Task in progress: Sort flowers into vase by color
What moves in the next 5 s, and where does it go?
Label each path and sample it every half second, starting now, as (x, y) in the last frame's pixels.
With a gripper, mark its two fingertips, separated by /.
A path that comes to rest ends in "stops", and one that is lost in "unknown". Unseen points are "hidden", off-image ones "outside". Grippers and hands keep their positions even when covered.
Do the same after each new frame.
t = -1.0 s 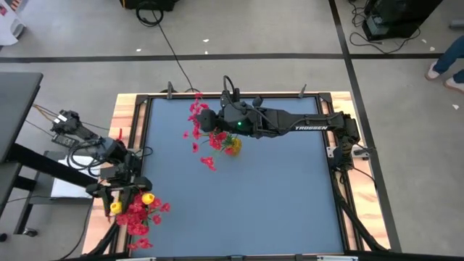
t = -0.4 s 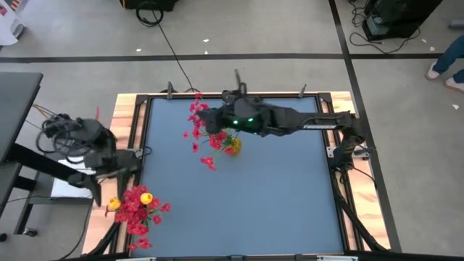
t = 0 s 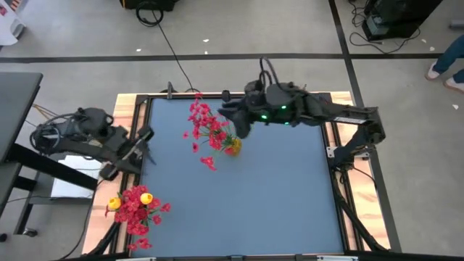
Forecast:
robot's left gripper: (156, 164)/(146, 175) (186, 125)/(186, 126) (190, 116)/(190, 116) (186, 123)/(186, 123) (173, 139)/(173, 139) (180, 150)/(180, 150) (177, 152)/(177, 152) (178, 154)/(178, 154) (181, 156)/(181, 156) stops
robot's right gripper: (217, 111)/(221, 106) (259, 121)/(259, 120) (273, 121)/(273, 121) (281, 122)/(281, 122) (281, 130)/(281, 130) (278, 136)/(278, 136) (291, 138)/(291, 138) (288, 144)/(288, 144) (289, 146)/(289, 146) stops

